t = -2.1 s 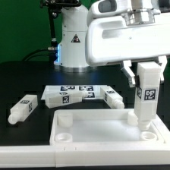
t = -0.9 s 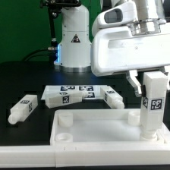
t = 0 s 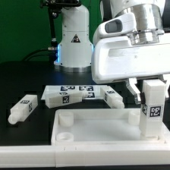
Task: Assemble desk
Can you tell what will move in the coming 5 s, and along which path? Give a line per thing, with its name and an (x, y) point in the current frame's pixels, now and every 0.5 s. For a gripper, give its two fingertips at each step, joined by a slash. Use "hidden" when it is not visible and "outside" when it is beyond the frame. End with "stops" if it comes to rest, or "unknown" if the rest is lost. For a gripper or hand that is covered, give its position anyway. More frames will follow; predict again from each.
white desk leg: (153, 111) (152, 111) (152, 111) (154, 111) (153, 111) (152, 112) (152, 112) (153, 112) (152, 112) (151, 113) (150, 113)
gripper: (144, 102)/(159, 100) (139, 104)/(165, 100) (137, 97)/outside (145, 97)/outside (146, 96)/(164, 96) (150, 95)/(162, 98) (139, 95)/(167, 96) (134, 95)/outside (138, 99)/(168, 90) (146, 96)/(161, 94) (140, 96)/(156, 98)

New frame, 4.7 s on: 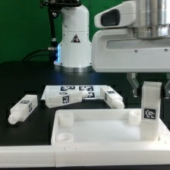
gripper: (144, 96)/(161, 96) (140, 95)/(153, 98) (146, 92)/(155, 96) (139, 91)/outside (137, 95)/outside (144, 95)/(164, 96) (154, 93)/(163, 98) (151, 95)/(161, 99) (141, 96)/outside (140, 96)/outside (147, 96)/(163, 96)

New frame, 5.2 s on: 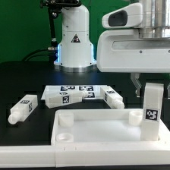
white desk leg: (152, 114) (151, 114) (151, 114) (149, 114) stops
gripper: (146, 96)/(162, 97) (147, 95)/(159, 98) (154, 95)/(158, 99) (155, 94)/(156, 101) (154, 80)/(165, 87) (154, 81)/(166, 88) (150, 76)/(166, 81) (144, 69)/outside (124, 77)/(156, 76) (121, 84)/(150, 81) (113, 89)/(139, 87)

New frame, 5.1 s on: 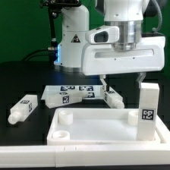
white desk leg: (112, 97) (112, 97) (109, 97) (114, 97) (121, 96) (131, 96) (137, 96) (134, 97) (130, 97) (126, 98) (125, 99)
gripper: (110, 90)/(135, 88) (105, 93)/(130, 91) (102, 102)/(126, 101) (106, 102)/(124, 101) (131, 98)/(140, 96) (134, 98)/(140, 96) (144, 100)/(145, 96) (144, 101)/(139, 97) (142, 100)/(134, 96) (134, 99)/(125, 96) (135, 97)/(119, 87)

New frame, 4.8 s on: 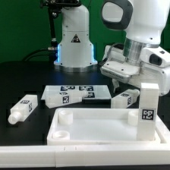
gripper: (138, 102)/(119, 94) (132, 96)/(122, 84) (129, 97)/(127, 87) (117, 93)/(134, 89) (116, 91)/(137, 90) (114, 90)/(138, 95) (111, 91)/(135, 95) (105, 92)/(126, 97) (102, 92)/(123, 96) (105, 93)/(127, 98) (112, 98)/(133, 103)

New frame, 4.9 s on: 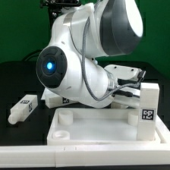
white desk leg: (125, 99) (125, 99) (119, 90) (108, 76) (98, 76) (87, 84) (75, 90) (72, 93) (73, 89) (68, 88) (68, 97)
gripper: (112, 98)/(134, 103) (111, 98)/(132, 103) (114, 89)/(124, 91) (106, 78)/(117, 78) (90, 65)/(103, 63) (78, 72)/(93, 70) (68, 73)/(84, 72) (66, 74)/(81, 74) (60, 65)/(76, 64) (59, 68)/(75, 67) (61, 79)/(77, 79)

